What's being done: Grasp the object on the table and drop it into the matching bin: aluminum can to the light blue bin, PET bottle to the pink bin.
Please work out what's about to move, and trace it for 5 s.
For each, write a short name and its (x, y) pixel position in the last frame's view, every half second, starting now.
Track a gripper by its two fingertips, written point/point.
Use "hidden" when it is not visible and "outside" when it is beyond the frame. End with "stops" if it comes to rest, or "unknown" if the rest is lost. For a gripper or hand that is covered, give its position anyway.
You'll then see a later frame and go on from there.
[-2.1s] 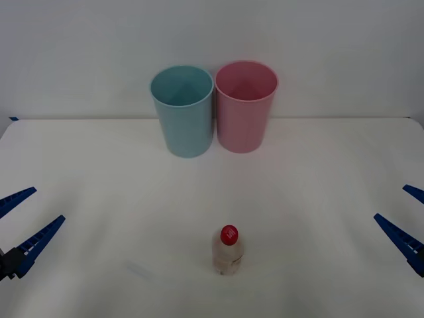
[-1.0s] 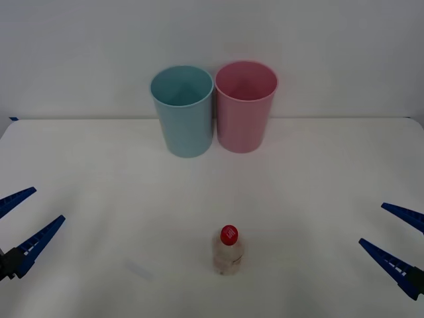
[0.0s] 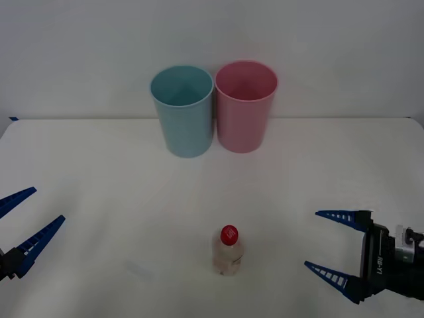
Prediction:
clear PET bottle with red cap: (228, 250) (228, 250) (228, 250) (228, 250) (228, 250) (229, 249) (234, 237) (241, 218) (252, 191) (274, 143) (295, 94)
robot's right gripper: (310, 262)/(319, 216) (285, 273)/(292, 225) (262, 278)/(269, 229) (237, 275)/(246, 228) (221, 274)/(230, 227) (217, 265)/(225, 234) (219, 255)/(222, 245) (228, 240)/(231, 230) (235, 199)/(240, 191) (251, 152)/(258, 146) (275, 104)/(283, 100)

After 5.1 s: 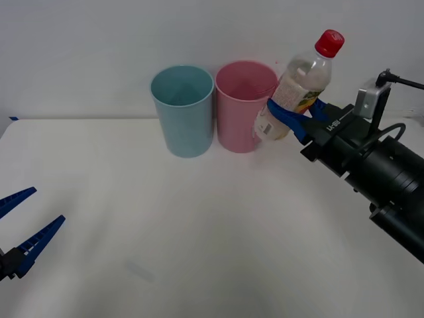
clear PET bottle with red cap: (298, 88) (305, 74) (307, 59) (284, 44) (265, 39) (254, 75) (242, 111) (245, 108) (246, 115) stops
robot's right gripper: (277, 98)/(285, 94) (292, 74)/(300, 69) (290, 71)/(297, 66) (270, 54)/(276, 50) (253, 42)/(259, 39) (248, 38)/(255, 34) (239, 41)/(264, 29) (238, 54)/(266, 36) (267, 89)/(294, 65) (306, 135)/(335, 112) (339, 176)/(371, 150)

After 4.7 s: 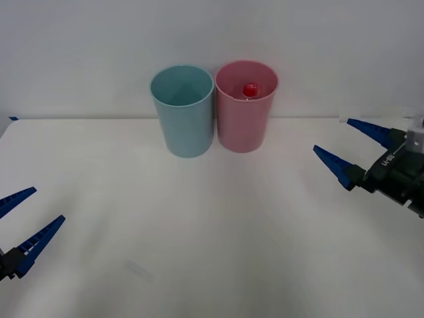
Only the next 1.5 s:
robot's right gripper: (319, 148)/(350, 125) (348, 189)/(379, 163) (366, 216)/(398, 191) (388, 235)/(420, 212)

